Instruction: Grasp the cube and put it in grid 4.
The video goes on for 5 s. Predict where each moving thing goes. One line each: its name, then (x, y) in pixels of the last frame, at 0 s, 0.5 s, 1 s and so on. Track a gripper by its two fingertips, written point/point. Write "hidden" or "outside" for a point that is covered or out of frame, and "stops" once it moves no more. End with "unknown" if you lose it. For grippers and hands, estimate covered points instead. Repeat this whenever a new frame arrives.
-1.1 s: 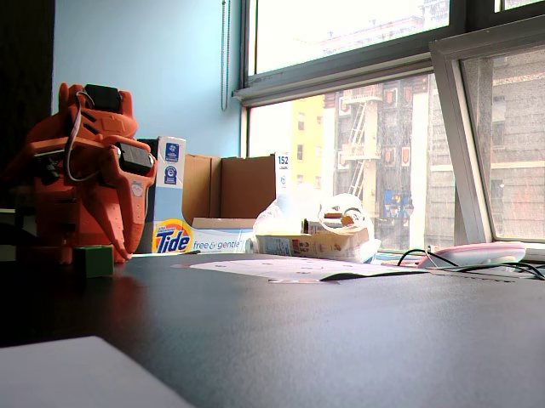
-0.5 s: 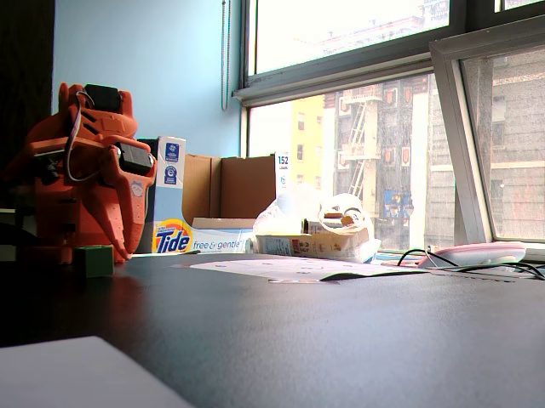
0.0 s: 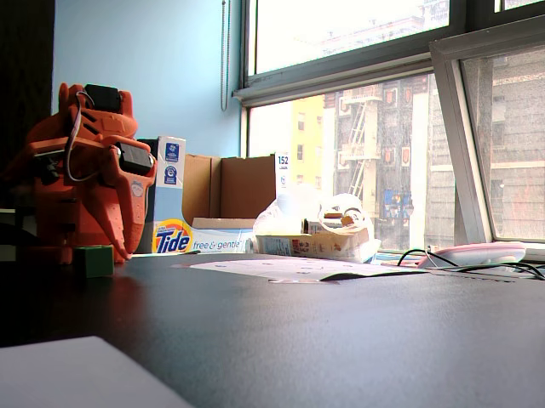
green cube: (94, 262) (94, 262) (94, 262) (94, 262) (94, 262) (92, 261) (99, 242) (159, 158) (290, 139) (329, 198) (335, 229)
orange robot gripper: (128, 259)/(131, 253) (128, 259)/(131, 253) (126, 254)/(133, 244) (112, 232)/(134, 212) (91, 249)/(109, 239) (86, 258)/(100, 252) (95, 239)/(103, 240) (147, 153)/(169, 153) (276, 141)/(306, 135) (315, 199)/(342, 197) (322, 229)/(348, 229)

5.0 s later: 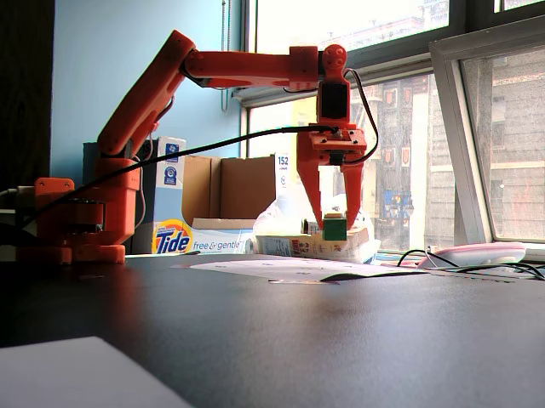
green cube: (335, 229) (333, 250) (336, 252) (339, 255) stops
orange robot gripper: (322, 229)/(348, 229) (320, 249)/(346, 249) (323, 252)/(357, 251) (326, 254)/(368, 253) (328, 236)/(375, 233) (318, 144)/(355, 132) (238, 99)/(243, 92) (162, 187)/(165, 181) (148, 244)/(152, 238) (140, 260)/(144, 254) (138, 261)/(141, 255)

